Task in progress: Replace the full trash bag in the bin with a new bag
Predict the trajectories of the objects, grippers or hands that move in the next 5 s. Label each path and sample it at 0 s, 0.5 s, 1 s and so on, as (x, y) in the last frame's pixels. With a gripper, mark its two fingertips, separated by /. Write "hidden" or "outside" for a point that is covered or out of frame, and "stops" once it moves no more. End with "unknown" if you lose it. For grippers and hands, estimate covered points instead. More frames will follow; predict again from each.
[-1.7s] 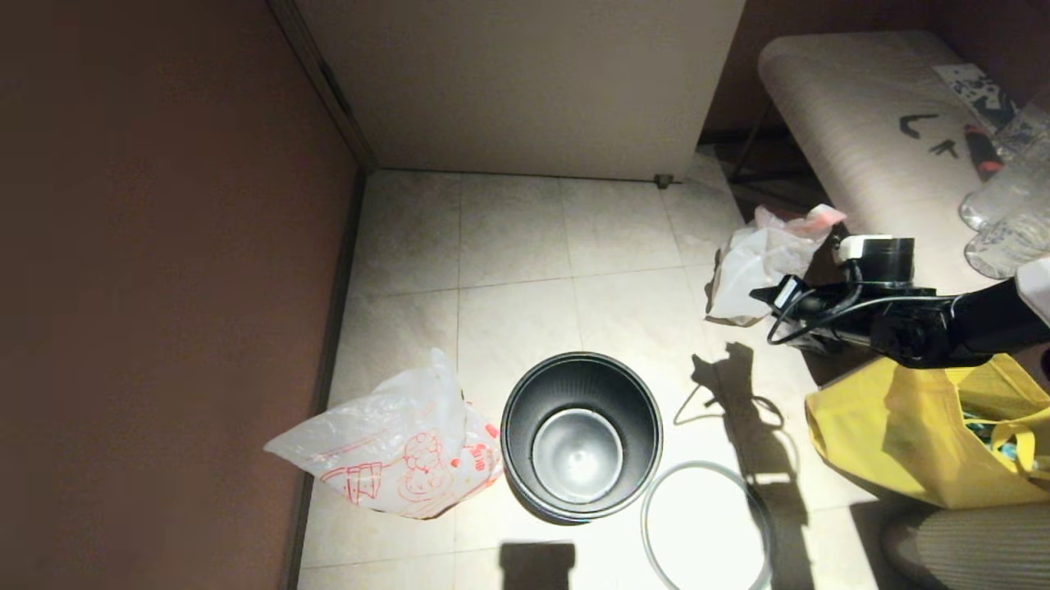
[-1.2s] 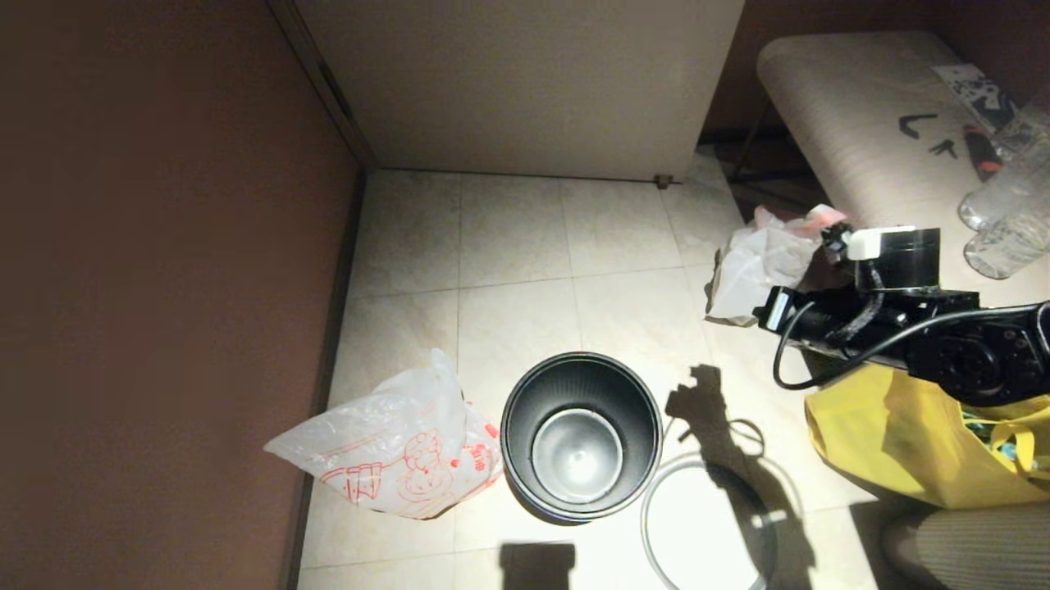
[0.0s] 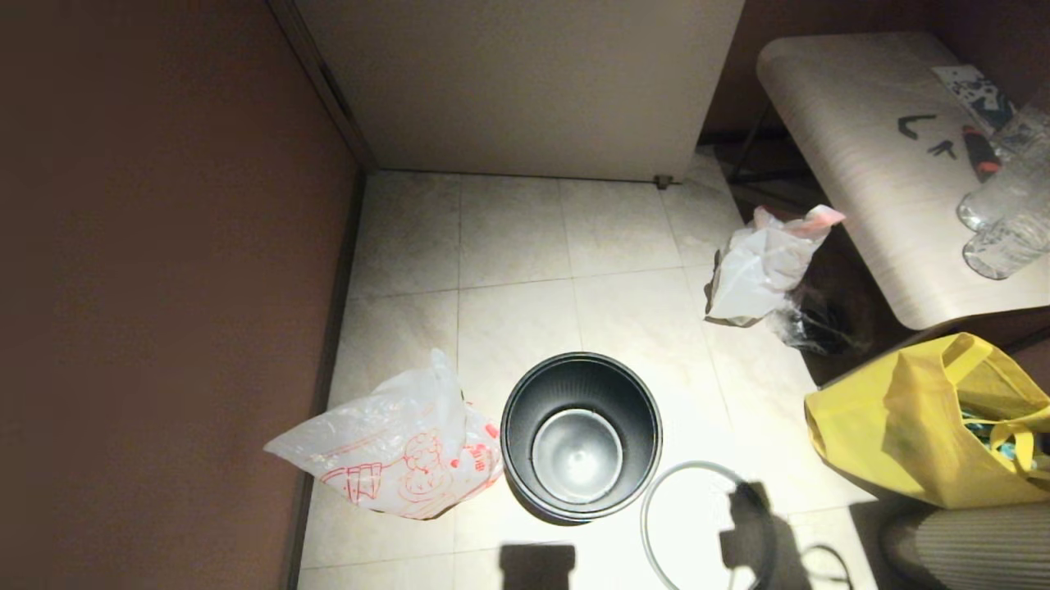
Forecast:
robot's left gripper: outside outside outside outside outside outside outside outside (108, 515)/(110, 516) (326, 450)/(327, 450) (415, 420)/(423, 421)
robot's right gripper: (1042, 429)/(1044, 429) outside outside outside outside outside stops

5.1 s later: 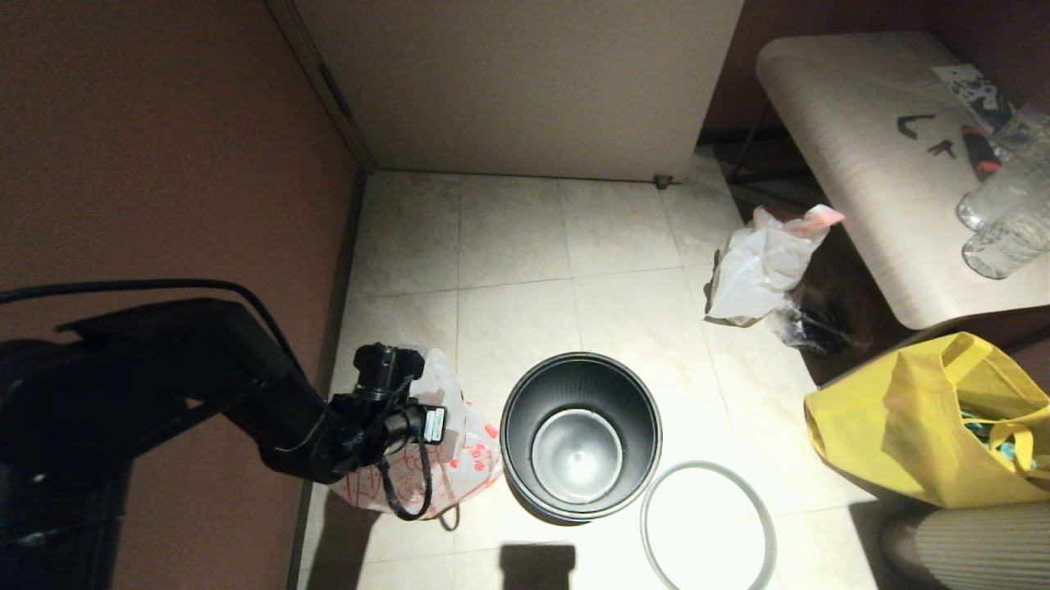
white plastic bag with red print: (399, 444) (399, 444) (399, 444) (401, 447) (404, 449) (411, 485) (429, 507) (465, 487) (507, 486) (550, 503) (566, 500)
robot's left gripper: (414, 414)/(433, 416) (409, 432)/(451, 437) (415, 414)/(464, 416) (422, 410)/(463, 410) (441, 415)/(443, 415) (433, 442)/(434, 442) (414, 455)/(416, 455) (505, 510)/(507, 510) (567, 491)/(569, 491) (593, 426)/(594, 427) (566, 398)/(567, 399)

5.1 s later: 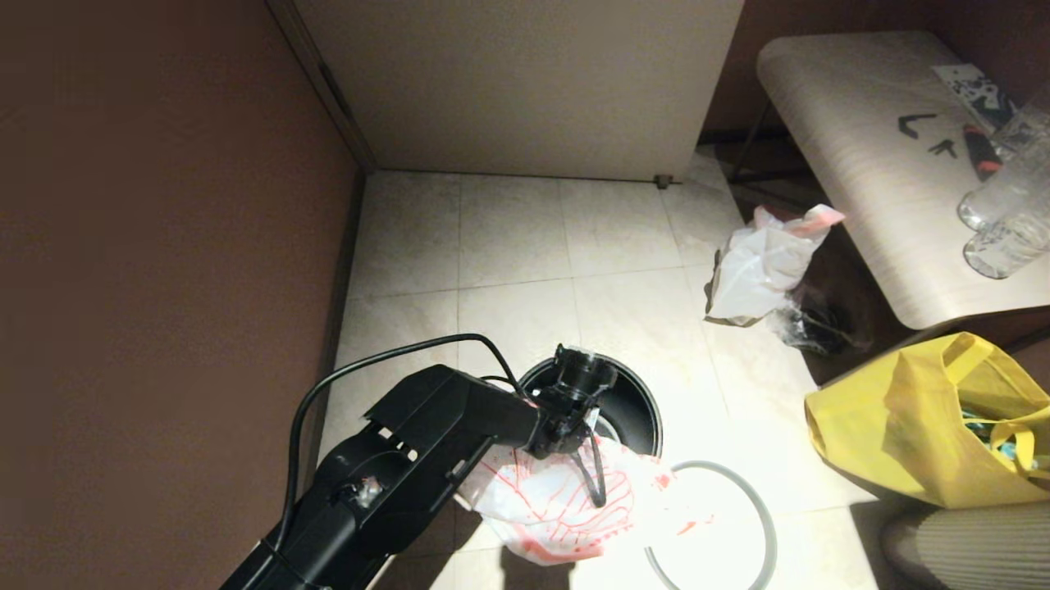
white plastic bag with red print: (566, 497) (568, 498) (561, 490) (556, 483) (555, 479) (555, 479) (564, 485) (577, 493) (587, 499) (586, 494) (585, 489)
robot's left gripper: (560, 401)/(571, 405) (569, 398)/(611, 414) (545, 389)/(608, 410) (469, 421)/(549, 426) (412, 442)/(492, 430) (418, 432)/(477, 421) (454, 434)/(457, 434) (520, 423)/(522, 423) (582, 436)/(583, 437) (568, 415)/(568, 415) (566, 411)/(567, 411)

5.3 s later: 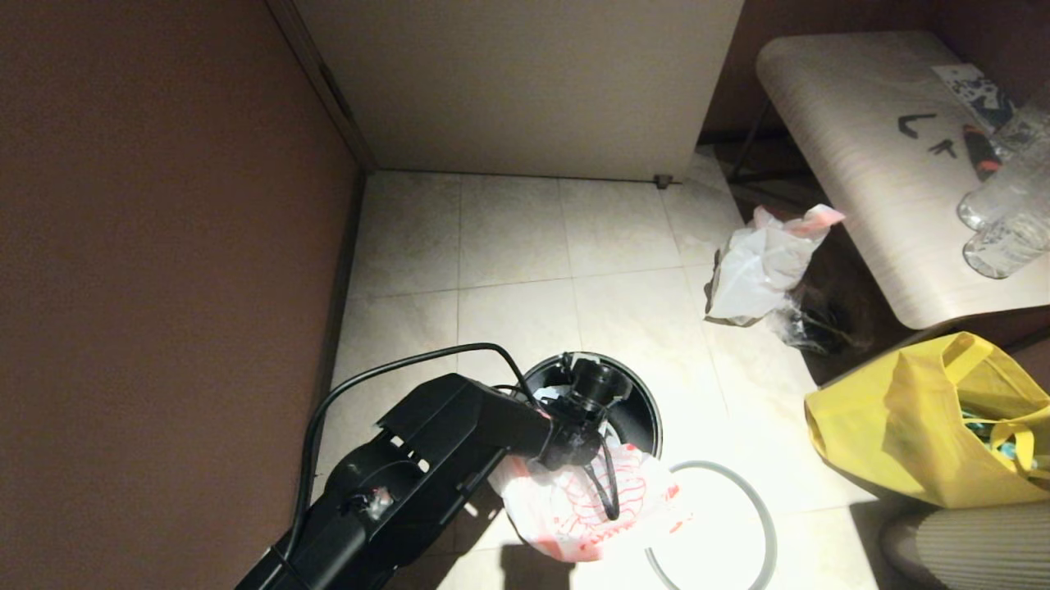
white plastic bag with red print: (584, 487) (580, 487) (578, 486) (580, 483) (581, 483) (581, 483) (584, 482) (583, 469) (589, 458) (587, 444) (574, 429)
robot's left gripper: (562, 407)/(579, 411) (530, 420)/(576, 436) (507, 456)/(541, 464) (517, 485)/(518, 485) (496, 481)/(536, 478) (489, 478)/(547, 473) (512, 479)/(514, 479) (545, 418)/(546, 417) (582, 339)/(583, 339) (561, 311)/(562, 311) (539, 296)/(540, 296)

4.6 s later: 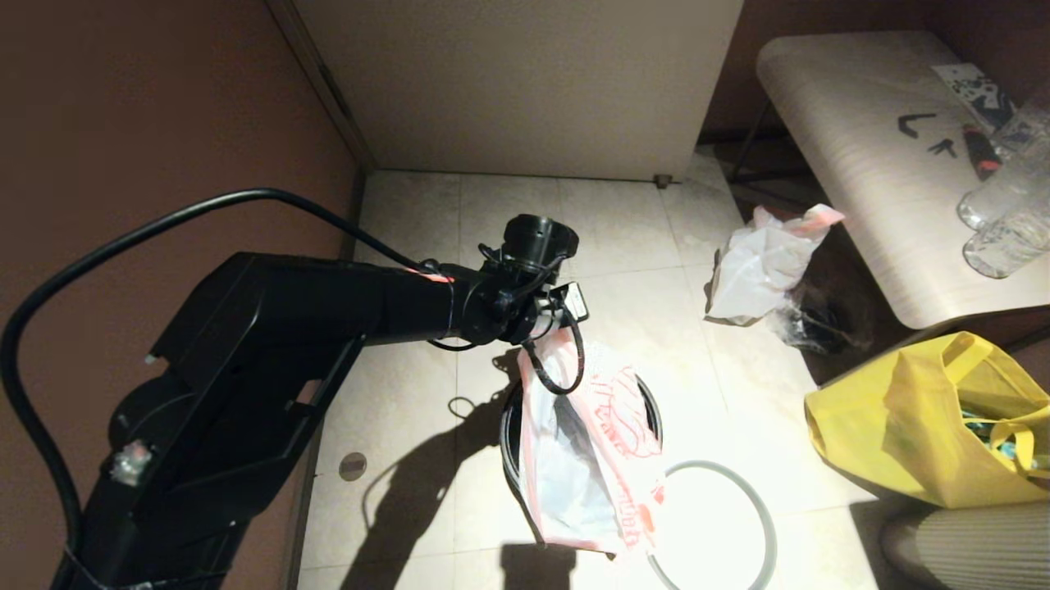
white plastic bag with red print: (586, 441) (571, 426) (558, 416) (552, 412) (536, 409) (533, 411) (538, 424) stops
robot's left gripper: (559, 314)/(560, 313) (535, 295)/(536, 294) (527, 280)/(528, 280) (526, 270)/(527, 270) (496, 269)/(497, 269) (492, 276)/(516, 263) (468, 305)/(516, 281) (443, 337)/(495, 313) (433, 461)/(434, 461) (458, 478)/(460, 477) (470, 483)/(472, 483)
robot's right gripper: outside outside outside (955, 389)/(957, 388) (766, 390)/(768, 389) (668, 400)/(669, 399) (655, 417)/(656, 416) (646, 430)/(647, 429) (612, 431)/(613, 430) (601, 442)/(602, 441) (584, 447)/(586, 446)

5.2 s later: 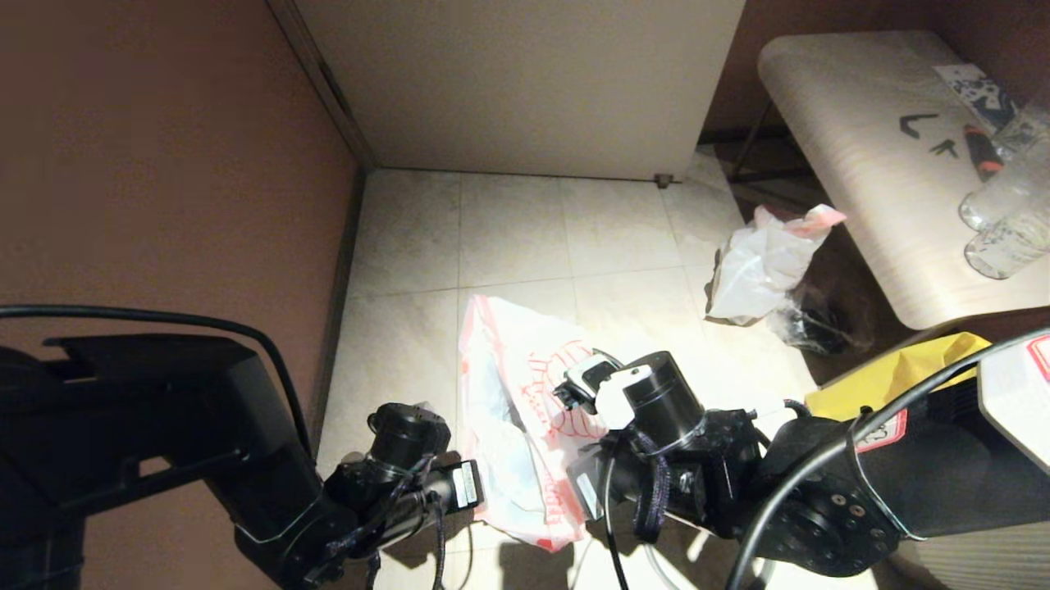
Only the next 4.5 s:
robot's left gripper: (467, 481)/(469, 481) (438, 485)/(474, 476) (448, 483)/(481, 476) (488, 469)/(489, 469) (489, 446)/(491, 446) (480, 439)/(481, 438) (479, 443)/(480, 443) (478, 443)/(479, 443) (475, 445)/(476, 444) (461, 454)/(494, 446)
robot's right gripper: (584, 446)/(585, 445) (583, 441)/(585, 441) (575, 421)/(576, 420) (584, 434)/(586, 433) (565, 451)/(578, 443) (542, 481)/(585, 446) (536, 468)/(587, 425) (551, 453)/(574, 433) (575, 436)/(576, 435) (577, 431)/(578, 430)

